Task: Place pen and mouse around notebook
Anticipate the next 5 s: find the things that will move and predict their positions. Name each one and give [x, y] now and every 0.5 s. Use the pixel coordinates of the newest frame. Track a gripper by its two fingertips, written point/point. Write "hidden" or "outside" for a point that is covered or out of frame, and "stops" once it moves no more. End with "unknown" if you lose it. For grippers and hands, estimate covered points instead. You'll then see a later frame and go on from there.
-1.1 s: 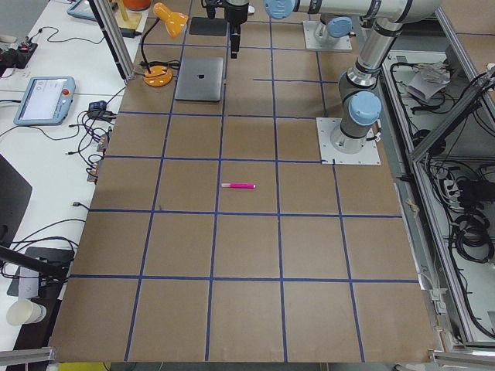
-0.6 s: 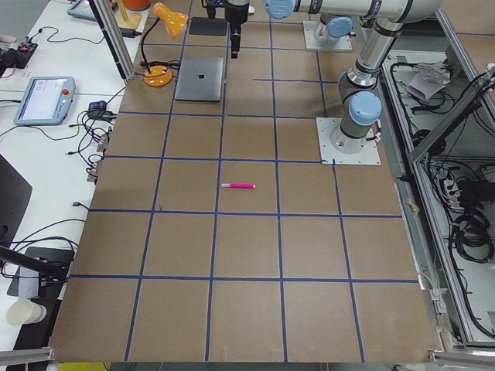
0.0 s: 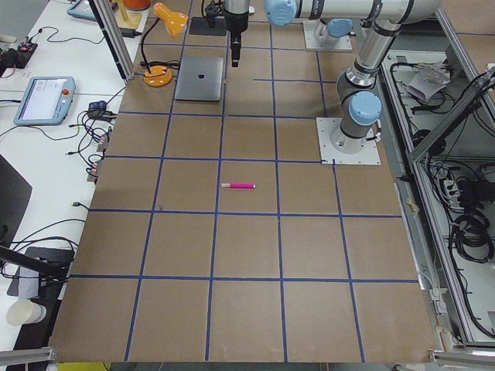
pink pen: [238, 185] [238, 185] [238, 185] [238, 185] [238, 184] [238, 179] [236, 161] [232, 124] [236, 97] [242, 75] [245, 76]
white computer mouse: [245, 9] [245, 9] [245, 9] [245, 9] [245, 9] [245, 9] [242, 7] [235, 2] [222, 10] [208, 22] [208, 25]
right gripper: [235, 66]/[235, 62] [234, 119]/[234, 114] [233, 172]/[233, 165] [234, 188]/[234, 181] [234, 189]/[234, 182] [235, 182]/[235, 177] [234, 163]/[234, 159] [232, 126]/[231, 123] [238, 99]/[235, 97] [245, 77]/[241, 76] [248, 77]/[243, 76]
left gripper: outside outside outside outside [239, 8]/[239, 3] [243, 11]/[243, 6] [242, 10]/[242, 5] [236, 6]/[235, 1] [223, 14]/[222, 9] [209, 25]/[208, 20] [209, 28]/[208, 22]

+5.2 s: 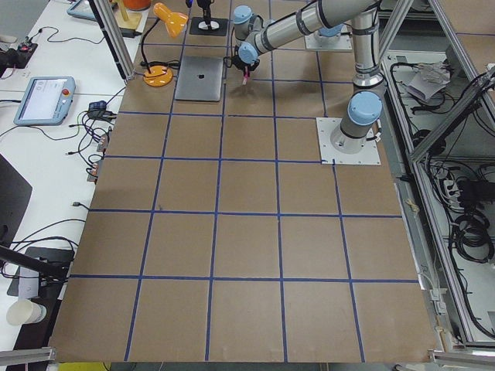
right gripper: [249, 77]/[244, 77] [250, 67]/[246, 64] [245, 60]/[243, 56] [238, 56]/[237, 52] [224, 55]/[224, 52] [222, 55]/[222, 51] stops
left gripper: [209, 29]/[208, 22] [205, 19]/[205, 13] outside outside outside outside outside outside outside outside outside

